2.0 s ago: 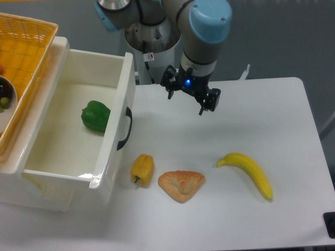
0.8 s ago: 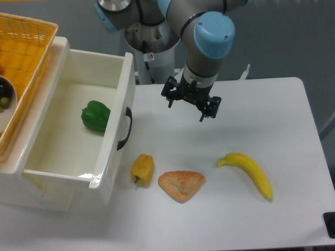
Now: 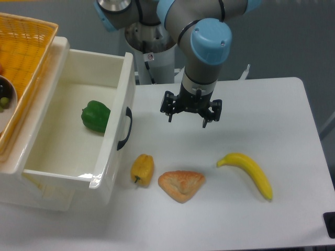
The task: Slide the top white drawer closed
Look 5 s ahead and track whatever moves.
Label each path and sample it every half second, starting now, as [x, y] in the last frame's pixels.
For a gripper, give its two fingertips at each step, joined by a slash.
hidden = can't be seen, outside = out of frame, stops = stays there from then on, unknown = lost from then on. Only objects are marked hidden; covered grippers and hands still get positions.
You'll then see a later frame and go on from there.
white drawer with black handle: [79, 124] [79, 124] [79, 124] [79, 124] [79, 124] [79, 124] [78, 125] [77, 125] [74, 126] [71, 125] [68, 125]
green bell pepper: [96, 117] [96, 117] [96, 117] [96, 117] [96, 117] [96, 117] [96, 117] [95, 117] [92, 118] [88, 117] [85, 116]
gripper: [203, 125]/[171, 120] [198, 130]/[167, 128] [187, 140]/[157, 139] [185, 145]/[156, 143] [178, 146]/[149, 144] [175, 147]/[146, 144] [171, 146]/[142, 143] [169, 147]/[140, 143] [167, 146]/[138, 142] [163, 147]/[134, 142] [158, 146]/[130, 141]

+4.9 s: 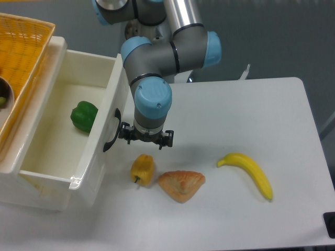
white drawer with black handle: [68, 125] [66, 125] [63, 124] [58, 123] [54, 122] [50, 121] [46, 121] [43, 120] [38, 119] [33, 118] [29, 118]
green bell pepper: [85, 117] [83, 116] [80, 115] [75, 114] [71, 113] [68, 112] [63, 112] [60, 111] [55, 110] [50, 110] [47, 109]
gripper: [159, 146]/[131, 142] [157, 146]/[129, 141] [153, 146]/[124, 140] [147, 146]/[119, 140] [144, 146]/[115, 139] [140, 146]/[112, 139] [136, 146]/[107, 138] [133, 145]/[104, 138] [129, 145]/[100, 137] [123, 144]/[94, 135] [119, 144]/[91, 135]

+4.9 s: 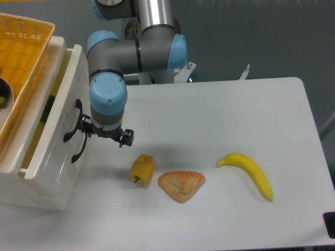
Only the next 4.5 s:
white drawer with black handle: [29, 118] [26, 117] [24, 117] stops
gripper: [120, 144]/[92, 135] [116, 144]/[88, 134] [116, 143]/[88, 133] [114, 143]/[86, 133] [114, 143]/[86, 133] [113, 142]/[85, 132] [116, 143]/[88, 133] [150, 143]/[121, 134] [210, 132]/[181, 124] [256, 120]/[227, 109]

